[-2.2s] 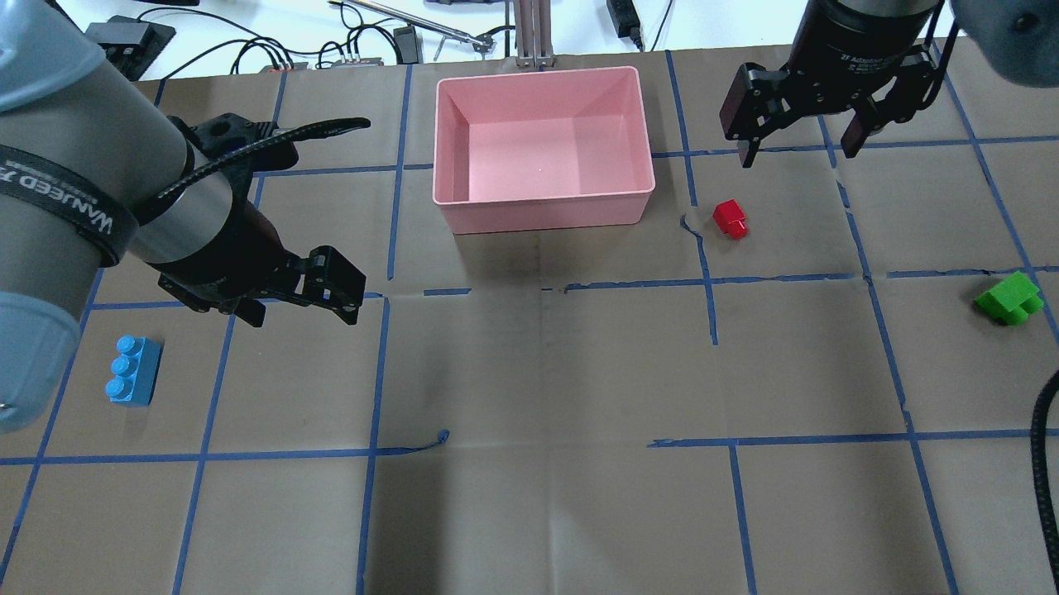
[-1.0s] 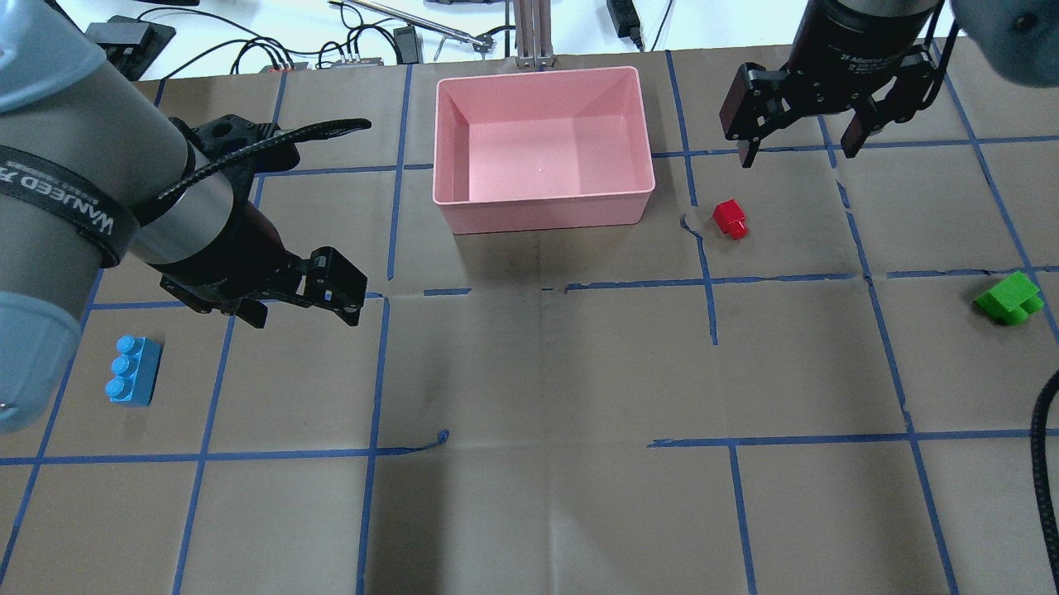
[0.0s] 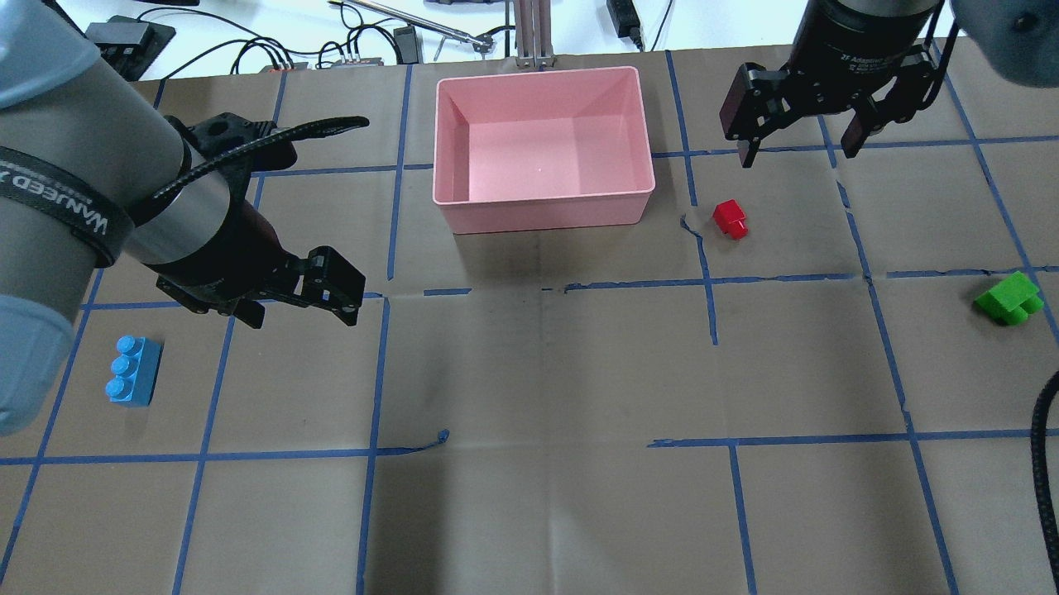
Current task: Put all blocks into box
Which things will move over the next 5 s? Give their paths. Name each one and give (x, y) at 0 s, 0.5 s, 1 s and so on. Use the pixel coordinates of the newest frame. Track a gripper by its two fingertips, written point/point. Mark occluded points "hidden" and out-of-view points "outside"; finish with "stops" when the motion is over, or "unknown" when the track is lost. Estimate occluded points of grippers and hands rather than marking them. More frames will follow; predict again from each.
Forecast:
blue block: (134, 370) (134, 370) (134, 370) (134, 370) (134, 370) (134, 371) (133, 373) (132, 358) (167, 259) (290, 160) (431, 123)
robot's left gripper: (269, 318)/(354, 315) (259, 323)/(344, 320) (158, 337)/(243, 327) (112, 316)/(185, 312) (93, 319)/(153, 321) (110, 345)/(162, 349) (128, 367)/(167, 369) (135, 352)/(155, 354) (172, 251)/(191, 257) (292, 152)/(312, 157) (427, 113)/(448, 118)
robot's right gripper: (746, 161)/(840, 153) (746, 162)/(840, 153) (746, 162)/(840, 153) (746, 161)/(840, 153) (746, 161)/(840, 153) (745, 162)/(839, 154) (742, 163)/(835, 156) (783, 157)/(876, 150) (934, 150)/(1023, 136) outside outside

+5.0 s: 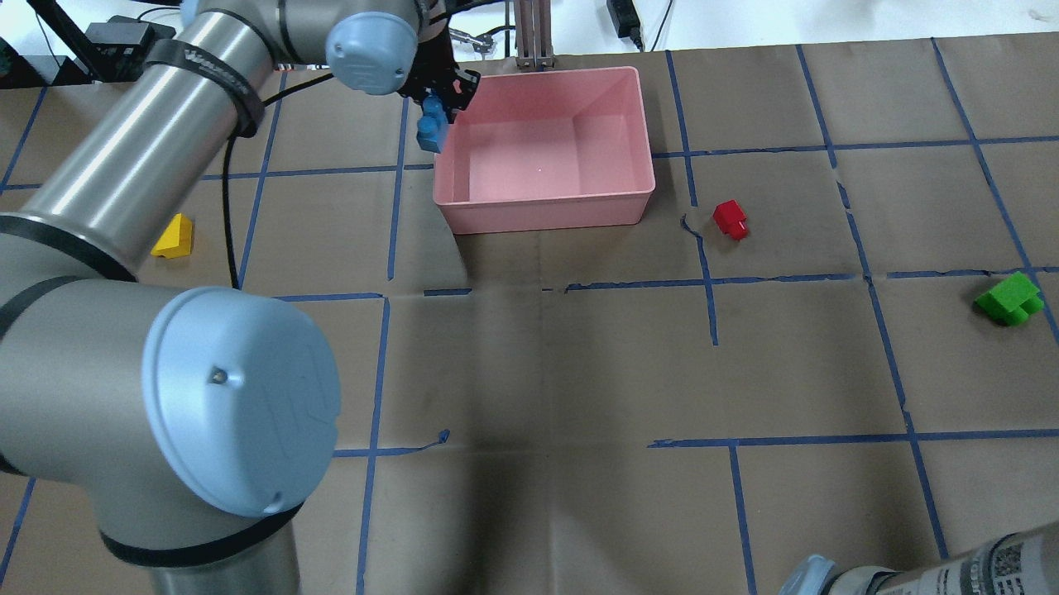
blue block: (434, 122) (498, 150) (517, 162) stops
yellow block: (170, 236) hidden (170, 236) (170, 236) (170, 236) (170, 236) (170, 236) (170, 236) (168, 233) (196, 196) (294, 129)
green block: (1009, 299) (1009, 299) (1009, 299) (1013, 280) (1019, 247) (1026, 214) (972, 145) (865, 74) (732, 78) (586, 128) (551, 169)
robot's left gripper: (429, 114)/(450, 118) (502, 145)/(526, 150) (457, 124)/(511, 133) (343, 97)/(402, 101) (221, 131)/(280, 136) (141, 180)/(194, 185) (133, 222)/(182, 223) (143, 234)/(190, 235) (152, 233)/(186, 233) (181, 185)/(216, 187) (278, 118)/(315, 121)
robot's right gripper: outside (1040, 278)/outside (1009, 300)/(1050, 272) (997, 314)/(1035, 288) (994, 321)/(1021, 302) (1018, 274)/(1053, 254) (979, 162)/(1027, 145) (784, 76)/(835, 68) (612, 95)/(658, 92) (569, 129)/(625, 125) (598, 112)/(658, 108)

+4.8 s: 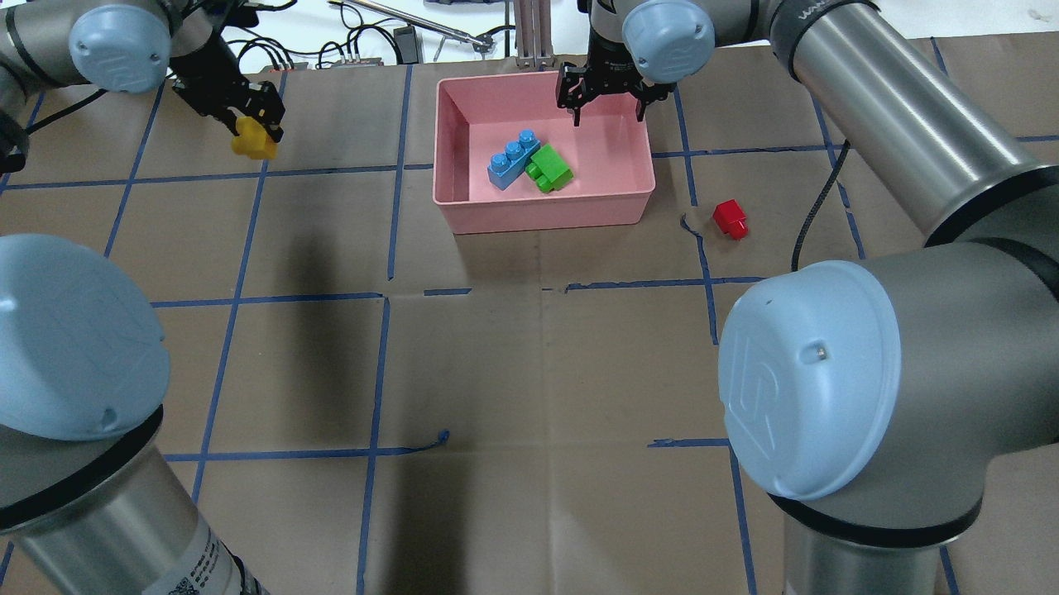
yellow block: (253, 139) (378, 109) (465, 123) (485, 137) (473, 136) stops
red block: (730, 218) (730, 218) (730, 218) (730, 218) (730, 219) (733, 221) (737, 216) (747, 170) (713, 115) (645, 106) (614, 124)
robot's left gripper: (244, 134)/(279, 138) (354, 107)/(393, 105) (458, 123)/(494, 120) (464, 132)/(518, 130) (416, 115)/(478, 111) (355, 105)/(429, 99) (288, 143)/(370, 135) (275, 144)/(357, 136) stops
robot's right gripper: (581, 122)/(639, 118) (665, 94)/(726, 86) (723, 135)/(779, 123) (712, 203)/(763, 192) (707, 222)/(755, 210) (714, 234)/(753, 224) (725, 227)/(746, 222) (732, 186)/(752, 181) (710, 118)/(733, 117) (598, 127)/(620, 129) (560, 150)/(600, 153)

